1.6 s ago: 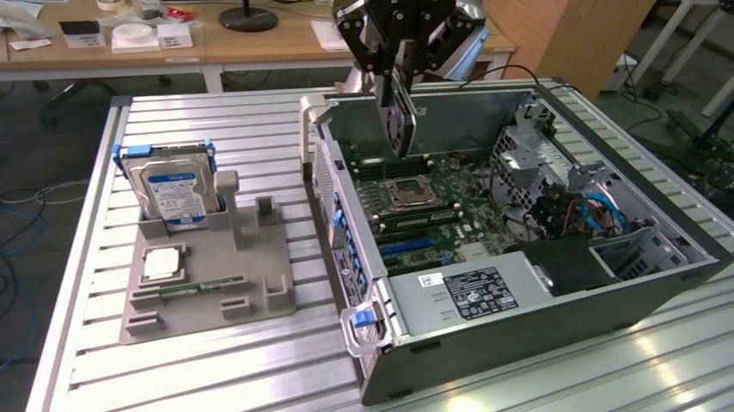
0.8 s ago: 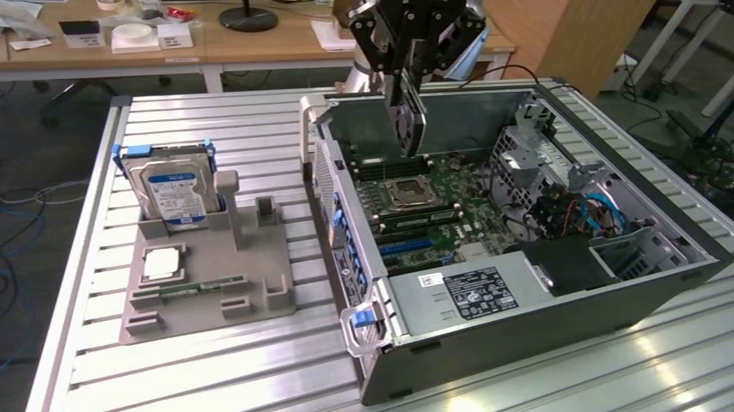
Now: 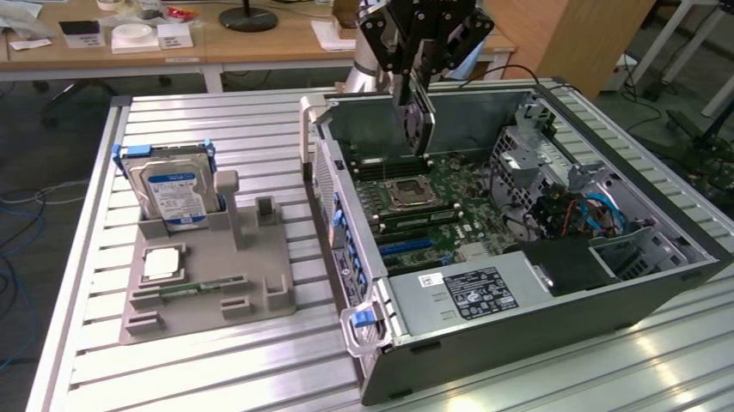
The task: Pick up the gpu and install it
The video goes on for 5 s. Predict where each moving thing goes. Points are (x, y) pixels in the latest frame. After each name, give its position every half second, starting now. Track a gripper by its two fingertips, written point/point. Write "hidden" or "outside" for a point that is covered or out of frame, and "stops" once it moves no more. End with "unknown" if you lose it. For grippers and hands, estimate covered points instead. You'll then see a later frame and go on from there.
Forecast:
graphics card: (412, 105) (417, 105) (423, 104) (428, 103) (433, 103) (438, 102) (443, 102) (447, 101) (452, 101) (458, 100) (465, 99)
gripper: (415, 100)/(401, 101) (420, 100)/(406, 100) (426, 99)/(412, 100) (431, 99)/(417, 99) (435, 98)/(421, 99) (439, 98)/(425, 98) (444, 97)/(431, 98) (450, 97)/(436, 97) (456, 96)/(442, 97) (462, 96)/(449, 96) (469, 95)/(456, 96)

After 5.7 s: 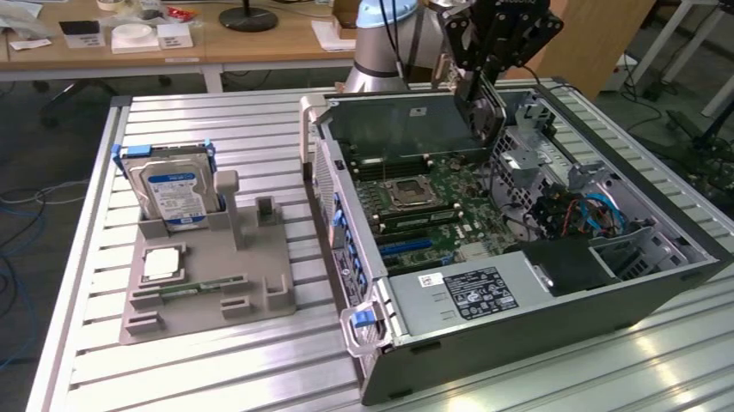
graphics card: (474, 97) (478, 97) (483, 96) (488, 96) (492, 95) (494, 95) (495, 95) (495, 95) (503, 94) (511, 93) (520, 92)
gripper: (479, 95)/(465, 95) (484, 94)/(471, 95) (489, 94)/(476, 94) (494, 93)/(481, 94) (499, 93)/(486, 93) (501, 93)/(488, 93) (501, 93)/(488, 93) (502, 93)/(489, 93) (508, 92)/(496, 93) (516, 92)/(504, 92) (527, 91)/(515, 91)

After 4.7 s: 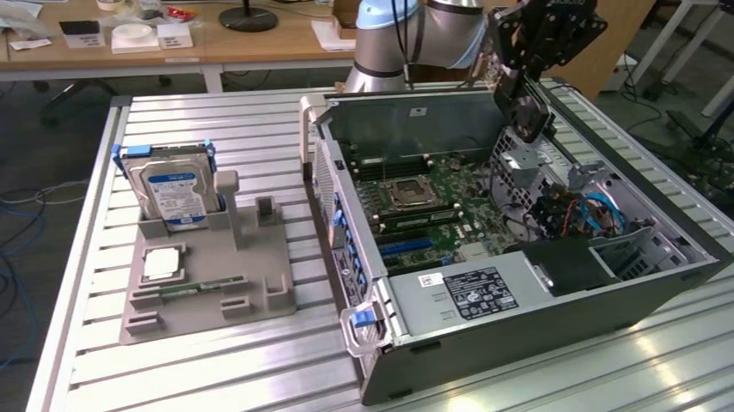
graphics card: (514, 93) (524, 91) (533, 90) (540, 89) stops
gripper: (520, 91)/(507, 92) (533, 91)/(521, 91) (544, 90)/(532, 90) (550, 89)/(539, 90) stops

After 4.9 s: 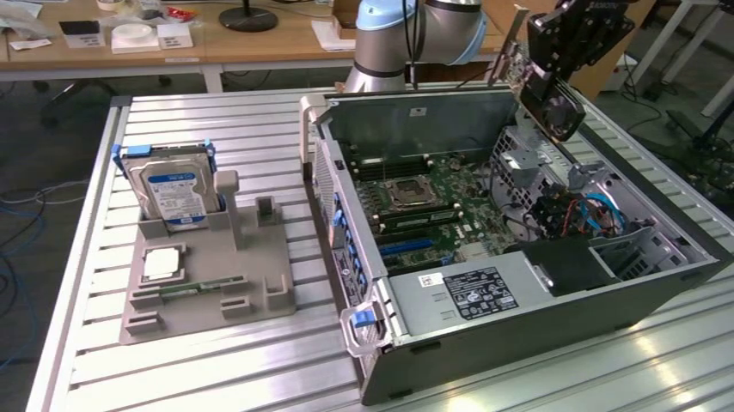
graphics card: (541, 88) (539, 88) (538, 88) (535, 88) (533, 88) (531, 89) (529, 89) stops

